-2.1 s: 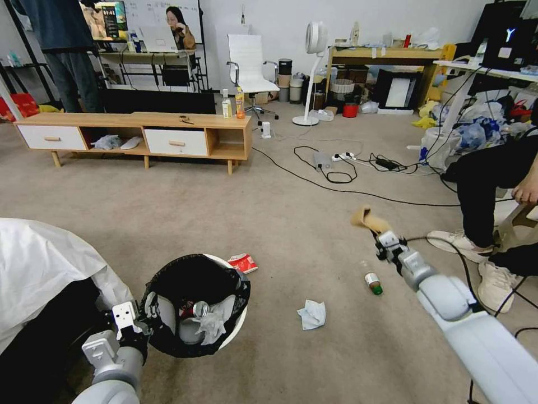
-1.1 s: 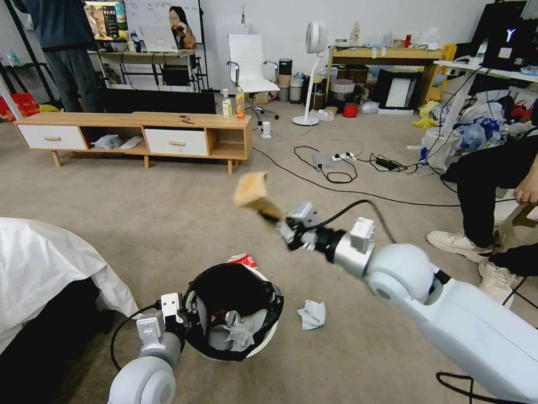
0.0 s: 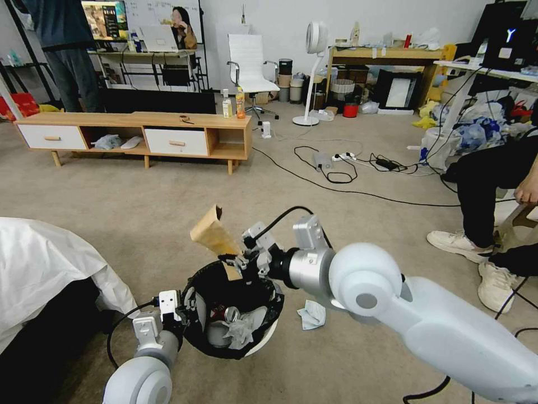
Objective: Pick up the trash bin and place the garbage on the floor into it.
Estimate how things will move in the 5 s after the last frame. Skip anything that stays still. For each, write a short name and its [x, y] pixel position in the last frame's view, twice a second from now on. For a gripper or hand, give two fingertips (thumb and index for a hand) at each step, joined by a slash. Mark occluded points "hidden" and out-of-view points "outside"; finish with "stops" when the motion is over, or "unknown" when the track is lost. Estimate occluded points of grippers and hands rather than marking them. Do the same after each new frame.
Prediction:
white trash bin with black liner: [233, 310] [232, 310] [231, 310] [230, 310] [229, 310] [216, 299] [189, 289] [185, 288] [185, 290] stops
brown paper bag: [218, 241] [221, 275] [221, 282] [222, 302] [223, 322] [213, 319] [190, 309] [186, 309] [186, 312] [186, 314] [185, 317]
robot's left gripper: [191, 294]/[193, 294] [191, 293]/[193, 293] [191, 294]/[193, 294] [189, 296]/[191, 296] [189, 296]/[191, 296] [174, 289]/[176, 288] [142, 280]/[145, 279] [140, 281]/[142, 280] [139, 280]/[142, 279] [142, 284]/[144, 283] [139, 287]/[141, 286]
robot's right gripper: [222, 259]/[222, 259] [226, 293]/[226, 293] [228, 297]/[221, 303] [237, 295]/[212, 311] [247, 288]/[213, 310] [272, 183]/[234, 199] [329, 165]/[293, 172] [352, 233]/[321, 237] [353, 287]/[324, 290] [350, 314]/[323, 317] [329, 322]/[304, 326]

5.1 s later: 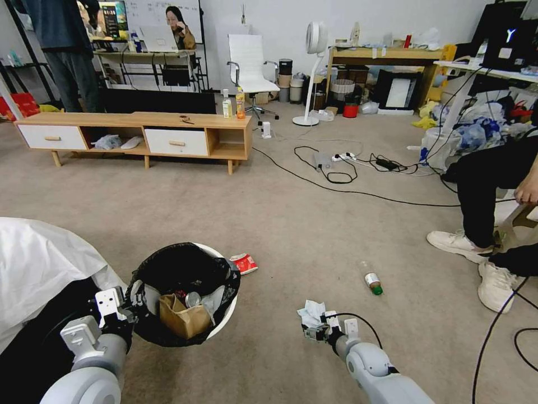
white trash bin with black liner: [184, 295] [186, 297] [186, 298] [187, 299] [187, 299] [187, 299] [187, 299] [187, 301] [187, 302] [194, 305] [203, 307]
brown paper bag: [185, 317] [186, 320] [186, 321] [186, 322] [186, 322] [186, 322] [186, 322] [186, 324] [186, 325] [193, 328] [203, 330]
crumpled white tissue: [312, 315] [312, 315] [312, 315] [312, 315] [312, 315] [312, 315] [303, 299] [282, 259] [261, 218] [240, 242] [219, 282]
robot's left gripper: [139, 288]/[141, 287] [140, 289]/[143, 289] [141, 291]/[144, 290] [138, 292]/[141, 291] [139, 291]/[141, 290] [140, 291]/[142, 290] [141, 292]/[144, 291] [141, 291]/[143, 291] [138, 294]/[141, 293] [150, 297]/[152, 296] [162, 299]/[164, 298]
robot's right gripper: [327, 323]/[302, 327] [331, 325]/[307, 329] [333, 313]/[309, 316] [332, 315]/[308, 318] [332, 319]/[314, 321] [324, 319]/[319, 319] [322, 321]/[322, 321] [325, 276]/[325, 276] [284, 211]/[284, 211] [236, 240]/[236, 241] [228, 283]/[228, 283]

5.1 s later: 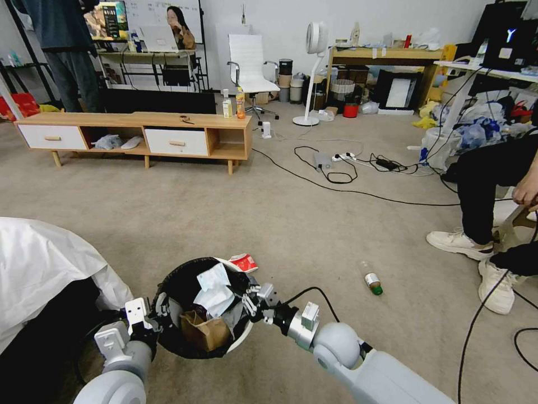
white trash bin with black liner: [205, 308] [207, 315] [209, 316] [209, 316] stops
brown paper bag: [205, 331] [207, 339] [208, 339] stops
crumpled white tissue: [214, 290] [215, 298] [220, 301] [227, 322] stops
clear bottle with green cap: [371, 278] [371, 278] [371, 278] [371, 278] [371, 278] hidden hidden hidden [310, 263] [304, 262] [303, 262]
hand on the left: [534, 201]/[525, 205] [534, 201]/[525, 205] [534, 201]/[525, 205] [534, 201]/[526, 205] [534, 201]/[526, 205] [534, 202]/[525, 206] [523, 200]/[515, 205] [480, 187]/[471, 192] [437, 174]/[428, 180] [421, 171]/[413, 177] [419, 171]/[410, 176]
hand on the right: outside outside outside outside outside outside outside outside [431, 174]/[430, 181] [422, 173]/[421, 180] [420, 173]/[418, 179]
robot's left gripper: [164, 300]/[166, 299] [166, 308]/[168, 307] [166, 309]/[169, 308] stops
robot's right gripper: [229, 287]/[229, 287] [228, 296]/[228, 296] [238, 279]/[227, 291] [248, 275]/[224, 302] [254, 248]/[228, 273] [340, 216]/[307, 222] [377, 239]/[342, 238] [386, 250]/[351, 247] [383, 252]/[348, 249] [387, 255]/[352, 252] [386, 257]/[350, 255]

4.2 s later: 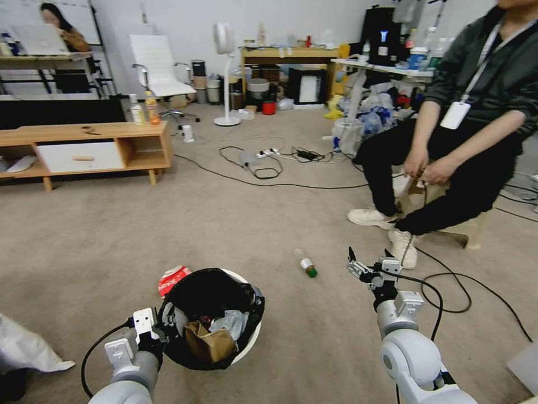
clear bottle with green cap: [305, 263] [304, 262] [302, 262] [303, 269] [303, 275] [303, 275] [304, 287] [304, 306] [303, 317] [300, 316] [297, 315]
hand on the left: [423, 172]/[414, 178] [420, 171]/[412, 177] [417, 171]/[409, 176] [420, 171]/[412, 177] [424, 172]/[415, 178] [427, 175]/[418, 181] [433, 181]/[424, 188] [441, 191]/[433, 197] [444, 195]/[435, 201] [437, 194]/[429, 200] [430, 192]/[422, 198]
hand on the right: [424, 173]/[422, 180] [421, 173]/[420, 180] [419, 173]/[417, 179] [421, 173]/[418, 179] [423, 173]/[420, 180] [425, 175]/[423, 182] [432, 182]/[429, 189] [441, 192]/[438, 199] [444, 197]/[441, 205] [437, 195]/[434, 203] [430, 194]/[428, 201]
robot's right gripper: [386, 253]/[350, 250] [388, 256]/[352, 253] [384, 257]/[348, 256] [378, 259]/[343, 258] [379, 259]/[343, 258] [379, 258]/[343, 258] [376, 260]/[340, 260] [376, 259]/[340, 260] [374, 258]/[338, 259] [371, 259]/[336, 260] [367, 261]/[333, 263]

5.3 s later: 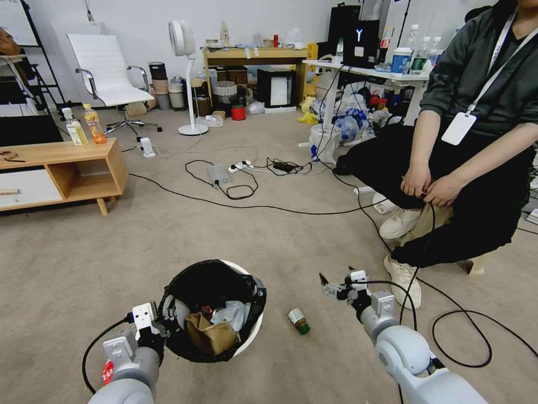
white trash bin with black liner: [214, 311] [221, 311] [227, 311] stops
brown paper bag: [212, 333] [220, 334] [225, 334] [228, 335] [229, 336] [228, 337] stops
crumpled white tissue: [231, 315] [239, 315] [245, 316] [248, 316] [250, 317] [249, 318] stops
clear bottle with green cap: [295, 315] [295, 315] [295, 315] [295, 315] [295, 315] [295, 315] [292, 316] [291, 316] [292, 316] [297, 293] [306, 239]
robot's left gripper: [170, 303]/[172, 302] [178, 302]/[180, 301] [182, 302]/[185, 301] [187, 302]/[189, 302] [188, 303]/[190, 302] [187, 304]/[190, 303] [186, 305]/[188, 304] stops
robot's right gripper: [352, 267]/[322, 272] [340, 297]/[315, 307] [318, 306]/[295, 317] [302, 310]/[280, 322] [295, 310]/[274, 323] [306, 311]/[284, 323] [311, 313]/[290, 325] [306, 316]/[285, 328] [301, 321]/[292, 327] [304, 314]/[295, 319] [315, 255]/[304, 258]

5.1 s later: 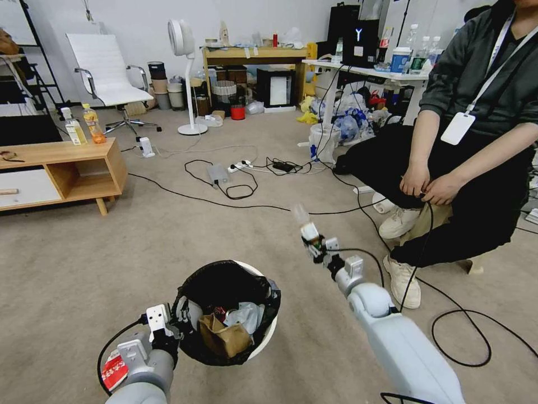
clear bottle with green cap: [308, 228] [287, 204] [272, 226] [263, 257] [246, 270] [234, 271] [226, 263] [220, 264] [217, 281] [218, 295] [219, 316]
hand on the right: [425, 193]/[424, 200] [448, 123]/[445, 133] [488, 16]/[487, 21] [495, 13]/[499, 5] outside outside outside outside outside outside outside
robot's right gripper: [315, 241]/[304, 245] [293, 201]/[281, 207] [285, 238]/[275, 248] [278, 268]/[269, 281] [260, 276]/[252, 290] [246, 279]/[238, 293] [238, 264]/[230, 279] [233, 262]/[225, 279] [230, 285]/[223, 300] [235, 279]/[222, 305] [239, 267]/[220, 300]

